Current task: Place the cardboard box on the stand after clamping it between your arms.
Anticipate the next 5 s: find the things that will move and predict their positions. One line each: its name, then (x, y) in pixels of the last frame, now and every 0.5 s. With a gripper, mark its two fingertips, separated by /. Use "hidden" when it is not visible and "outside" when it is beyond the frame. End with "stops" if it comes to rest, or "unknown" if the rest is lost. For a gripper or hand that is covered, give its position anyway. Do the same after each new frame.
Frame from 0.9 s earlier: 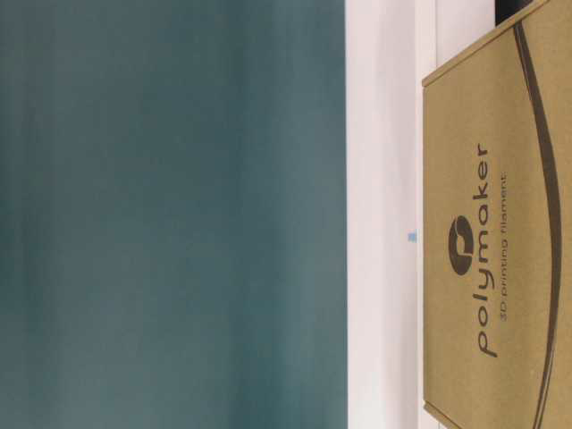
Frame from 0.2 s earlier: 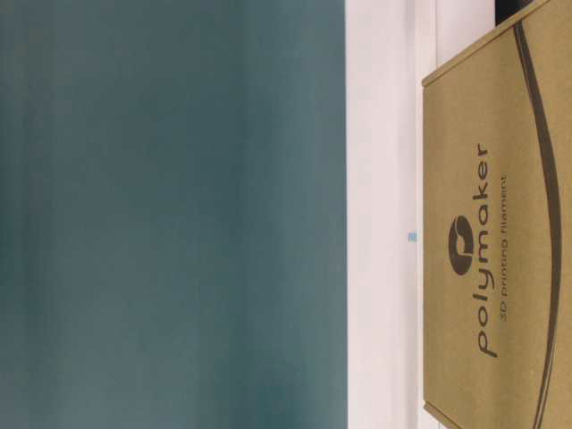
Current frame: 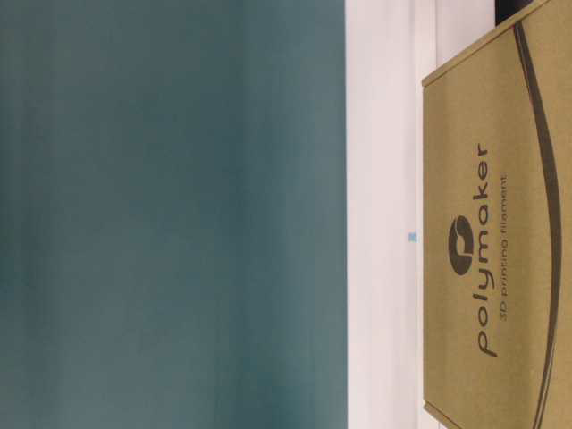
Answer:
brown cardboard box: (536, 234) (536, 234) (536, 234) (537, 232) (489, 237) (397, 237) (314, 232) (308, 238) (308, 240) (318, 235) (328, 231)
right gripper: outside outside (518, 3)/(545, 0) (513, 29)/(548, 18) (450, 39)/(500, 23) (347, 38)/(405, 22) (264, 43)/(321, 26) (258, 67)/(315, 50) (260, 85)/(316, 67) (275, 91)/(327, 74) (289, 97)/(339, 81)
left gripper: outside outside outside outside outside outside (244, 421)/(297, 426) (261, 404)/(310, 414) (276, 389)/(320, 401) (289, 379)/(326, 388) (303, 370)/(332, 374)

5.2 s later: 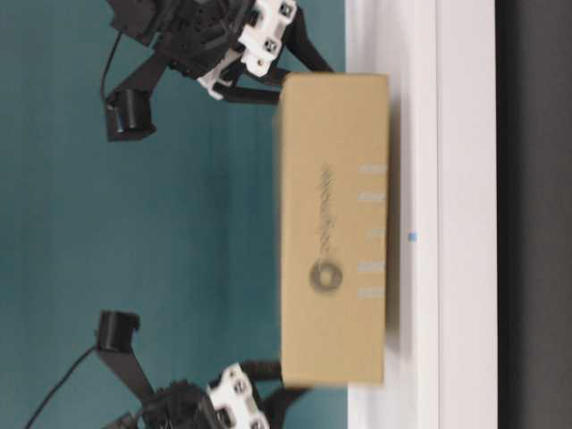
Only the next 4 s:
brown cardboard box: (332, 229) (341, 237) (351, 245) stops
right gripper: (295, 99)/(344, 84) (265, 74)/(302, 63) (235, 48)/(260, 41) (197, 26)/(214, 21) outside outside outside outside outside

